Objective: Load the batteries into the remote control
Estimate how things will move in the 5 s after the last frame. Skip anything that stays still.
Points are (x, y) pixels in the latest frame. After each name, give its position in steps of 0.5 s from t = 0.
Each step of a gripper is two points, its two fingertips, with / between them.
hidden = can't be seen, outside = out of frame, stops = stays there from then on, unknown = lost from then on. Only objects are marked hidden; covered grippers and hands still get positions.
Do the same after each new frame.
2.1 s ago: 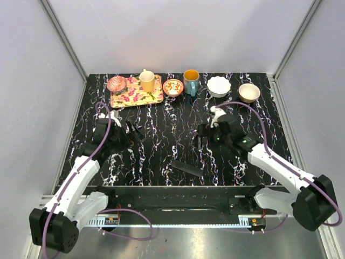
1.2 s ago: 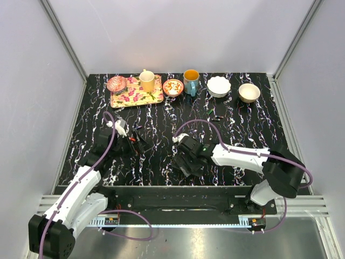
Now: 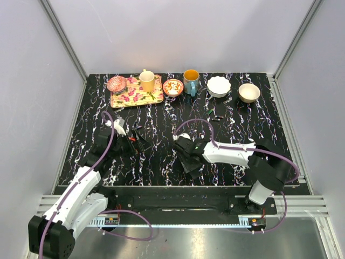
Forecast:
black remote control: (189, 165) (183, 150) (184, 149) (184, 150) (184, 150) (184, 150) (184, 150) (182, 151) (173, 139) (172, 130) (173, 127)
left gripper: (151, 146)/(140, 154) (145, 142)/(134, 151) (145, 143)/(133, 151) (146, 144)/(134, 152) (163, 135)/(159, 145) (188, 141)/(173, 144) (190, 141)/(175, 143) (188, 143)/(176, 144) (177, 128)/(171, 135) (174, 123)/(170, 128) (174, 122)/(171, 124)
right gripper: (185, 169)/(196, 167) (177, 154)/(190, 154) (176, 152)/(192, 153) (175, 153)/(195, 154) (193, 138)/(195, 151) (204, 143)/(203, 157) (205, 144)/(204, 157) (206, 145)/(205, 158) (188, 146)/(196, 157) (178, 145)/(192, 156) (172, 145)/(190, 155)

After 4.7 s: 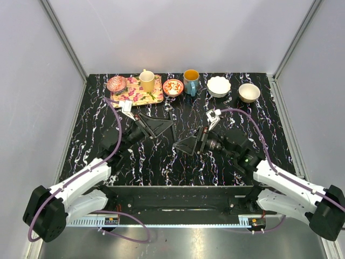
black remote control: (172, 127) (173, 126) (175, 129) (182, 129) (184, 129) (185, 130) (185, 132) (170, 131) (163, 132) (161, 131) (160, 131)
left gripper: (174, 122)/(170, 125) (174, 122)/(171, 124) (177, 123)/(172, 127) (183, 123)/(177, 131) (190, 126)/(183, 136) (191, 128)/(184, 136) (190, 130)/(184, 137) (175, 126)/(169, 134) (166, 126)/(161, 134) (164, 125)/(159, 133) (163, 124)/(158, 133)
right gripper: (174, 145)/(191, 155) (171, 146)/(189, 154) (174, 147)/(190, 155) (181, 145)/(192, 155) (184, 145)/(192, 155) (186, 145)/(194, 156) (187, 145)/(192, 158) (186, 145)/(195, 159) (176, 144)/(188, 154) (169, 140)/(181, 148) (166, 137)/(177, 145)

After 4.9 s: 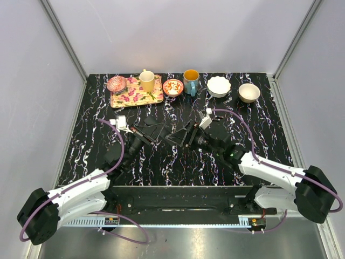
black remote control: (160, 131) (160, 131) (160, 131) (165, 131) (170, 132) (172, 133) (172, 133) (172, 133) (171, 132) (169, 131) (154, 139)
black battery cover: (168, 138) (168, 138) (169, 138) (173, 139) (177, 140) (179, 140) (179, 141) (179, 141) hidden hidden hidden
left gripper: (163, 124)/(158, 133) (163, 124)/(158, 133) (163, 124)/(158, 133) (168, 126)/(163, 133) (173, 128)/(168, 133) (175, 129)/(171, 133) (175, 129)/(171, 134) (176, 129)/(171, 134) (175, 127)/(170, 132) (173, 125)/(168, 131) (159, 133)/(153, 139)
right gripper: (165, 137)/(177, 145) (167, 136)/(176, 144) (164, 135)/(175, 144) (169, 137)/(177, 149) (173, 139)/(180, 154) (176, 140)/(182, 156) (176, 141)/(183, 156) (177, 141)/(183, 157) (179, 143)/(186, 158) (183, 146)/(189, 158) (196, 134)/(201, 139)

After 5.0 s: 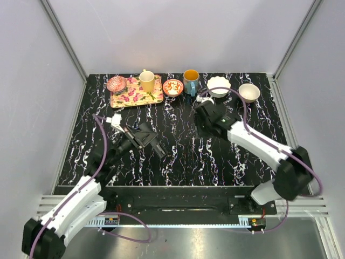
black remote control: (153, 140) (150, 152) (150, 152) (148, 151) (139, 149) (132, 148) (132, 149) (133, 149) (133, 149) (133, 150) (143, 149)
left gripper: (157, 134)/(151, 140) (155, 145)/(149, 151) (155, 145)/(150, 151) (153, 144)/(147, 150) (143, 142)/(138, 150) (136, 142)/(131, 150) (136, 143)/(131, 151) (137, 144)/(132, 151) (137, 144)/(132, 151) (137, 144)/(132, 151) (147, 142)/(141, 149)
right gripper: (197, 133)/(202, 138) (199, 136)/(208, 138) (198, 136)/(211, 138) (185, 132)/(194, 138) (163, 122)/(167, 131) (140, 127)/(146, 137) (128, 135)/(137, 143) (126, 136)/(135, 143) (127, 139)/(134, 143) (136, 145)/(142, 149) (170, 147)/(175, 150)

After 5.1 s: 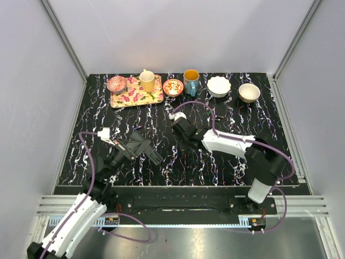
right gripper: (181, 147)/(187, 149) (183, 152)/(189, 153) (183, 144)/(188, 146) (184, 137)/(189, 139) (183, 138)/(190, 142) (183, 140)/(191, 143) (180, 135)/(187, 142) (175, 136)/(182, 144) (178, 135)/(185, 142) (180, 137)/(186, 142) (181, 138)/(186, 142)

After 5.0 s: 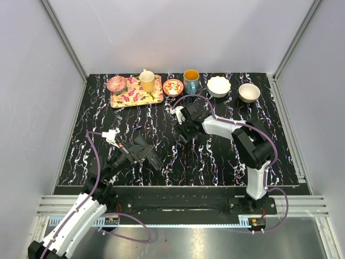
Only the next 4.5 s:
red and orange battery: hidden (185, 144) hidden hidden hidden hidden hidden hidden hidden (193, 127)
right gripper: (181, 138)/(187, 142) (182, 139)/(187, 142) (182, 141)/(188, 143) (182, 144)/(189, 144) (184, 142)/(190, 143) (186, 133)/(192, 135) (191, 127)/(197, 129) (190, 128)/(197, 130) (187, 127)/(196, 129) (183, 115)/(195, 119)

